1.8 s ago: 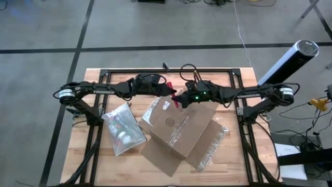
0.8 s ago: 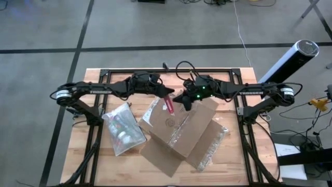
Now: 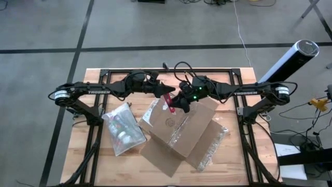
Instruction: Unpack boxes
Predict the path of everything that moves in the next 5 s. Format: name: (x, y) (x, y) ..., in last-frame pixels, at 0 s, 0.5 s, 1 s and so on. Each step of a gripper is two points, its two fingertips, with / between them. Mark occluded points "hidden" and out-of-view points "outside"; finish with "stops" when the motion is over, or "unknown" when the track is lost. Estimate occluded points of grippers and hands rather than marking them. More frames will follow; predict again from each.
red box cutter: (169, 101) (169, 101) (171, 93) (173, 86) (178, 79) (181, 85) (185, 88) (196, 74) (196, 81) (196, 94) (195, 102)
brown cardboard box: (182, 130) (182, 130) (182, 130) (182, 130) (182, 130) (177, 128) (171, 110) (174, 111) (174, 111) (172, 111) (171, 112)
robot's left gripper: (175, 89)/(175, 89) (175, 90)/(175, 90) (174, 87)/(175, 87) (164, 88)/(165, 92) (166, 125)/(166, 129) (156, 128)/(157, 129) (153, 109)/(153, 109) (155, 112)/(155, 112) (145, 123)/(145, 123) (147, 111)/(147, 111) (144, 103)/(144, 103)
robot's right gripper: (169, 106)/(169, 102) (166, 107)/(166, 106) (166, 104)/(166, 104) (170, 93)/(170, 93) (176, 85)/(176, 85) (179, 91)/(179, 91) (185, 94)/(185, 94) (195, 79)/(195, 79) (197, 86)/(197, 85) (198, 98)/(198, 98) (195, 118)/(195, 118)

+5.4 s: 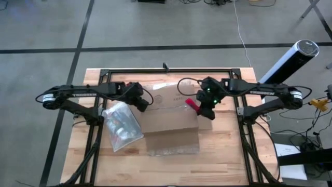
red box cutter: (195, 106) (196, 104) (192, 102) (167, 99) (152, 99) (150, 104) (148, 108) stops
brown cardboard box: (169, 114) (171, 114) (172, 114) (172, 114) (172, 116) (173, 117) (173, 119) stops
robot's left gripper: (142, 102)/(142, 102) (140, 100)/(140, 100) (147, 109)/(147, 109) (150, 122)/(150, 122) (151, 128)/(151, 128) (150, 131)/(150, 131) stops
robot's right gripper: (196, 114)/(196, 113) (197, 113)/(197, 112) (193, 107)/(194, 106) (162, 102)/(162, 101) (147, 104)/(146, 104) (145, 108)/(144, 107) (145, 111)/(145, 110) (144, 111)/(144, 111) (144, 111)/(144, 110) (145, 110)/(145, 110) (148, 112)/(147, 111)

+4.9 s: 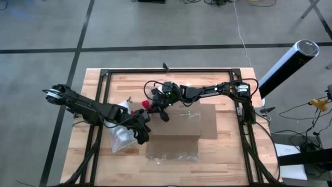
red box cutter: (148, 109) (149, 108) (151, 106) (155, 105) (162, 104) (165, 104) (166, 100) (166, 95) (166, 92) stops
brown cardboard box: (173, 120) (174, 120) (175, 119) (177, 122) (181, 127) (185, 127) (185, 124) (186, 120) (187, 119) (187, 117) (186, 114)
robot's left gripper: (150, 132)/(150, 132) (151, 123)/(151, 123) (149, 119)/(149, 119) (151, 117)/(151, 117) (150, 113)/(150, 113) (152, 113)/(152, 113) (162, 109)/(162, 109) (164, 111)/(165, 112) (164, 109)/(166, 111) (163, 106)/(166, 109) (163, 106)/(166, 110)
robot's right gripper: (147, 112)/(147, 111) (148, 112)/(148, 111) (149, 111)/(149, 111) (154, 110)/(154, 110) (161, 110)/(161, 110) (164, 110)/(164, 109) (164, 105)/(164, 104) (163, 98)/(163, 98) (165, 99)/(166, 99) (164, 96)/(164, 96) (165, 94)/(165, 94)

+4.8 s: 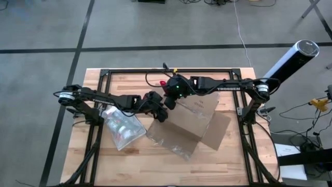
red box cutter: (166, 89) (166, 91) (166, 93) (169, 93) (172, 92) (172, 93) (172, 94) (172, 95) (174, 96) (176, 97) (178, 99)
robot's right gripper: (165, 95)/(165, 95) (166, 96)/(166, 95) (167, 97)/(167, 97) (169, 99)/(170, 98) (172, 97)/(172, 97) (172, 99)/(172, 98) (172, 99)/(173, 99) (173, 100)/(174, 100) (176, 102)/(176, 101) (177, 104)/(177, 104) (179, 108)/(180, 107)

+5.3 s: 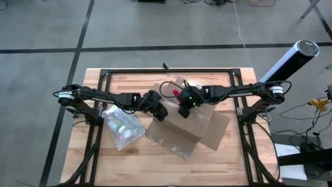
red box cutter: (179, 99) (183, 99) (184, 101) (183, 101) (183, 102) (183, 102) (183, 102) (187, 103) (193, 105) (199, 107) (202, 109)
robot's left gripper: (161, 106)/(165, 109) (161, 106)/(165, 109) (162, 105)/(166, 109) (167, 99)/(170, 103) (173, 96)/(176, 105) (177, 97)/(177, 106) (176, 100)/(175, 109) (173, 99)/(172, 107) stops
robot's right gripper: (180, 105)/(180, 105) (183, 106)/(184, 105) (185, 109)/(186, 109) (185, 109)/(185, 108) (184, 109)/(184, 108) (184, 109)/(184, 108) (183, 108)/(183, 107) (187, 111)/(187, 111) (194, 113)/(194, 113) (199, 117)/(200, 116) (204, 121)/(204, 121)

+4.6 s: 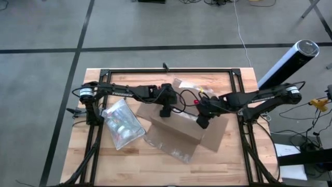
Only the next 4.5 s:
red box cutter: (200, 108) (203, 109) (205, 110) (207, 111) (203, 108) (204, 108) (206, 107) (204, 107) (202, 108) (201, 108)
robot's left gripper: (171, 97)/(171, 106) (171, 96)/(172, 105) (172, 97)/(172, 105) (182, 101)/(179, 110) (182, 99)/(179, 108) (178, 104)/(177, 105) (176, 105)/(176, 105) (174, 105)/(174, 105) stops
robot's right gripper: (200, 117)/(201, 117) (204, 122)/(205, 122) (208, 119)/(208, 119) (206, 119)/(207, 119) (200, 116)/(200, 116) (203, 116)/(204, 116) (204, 112)/(204, 111) (201, 112)/(201, 112) stops

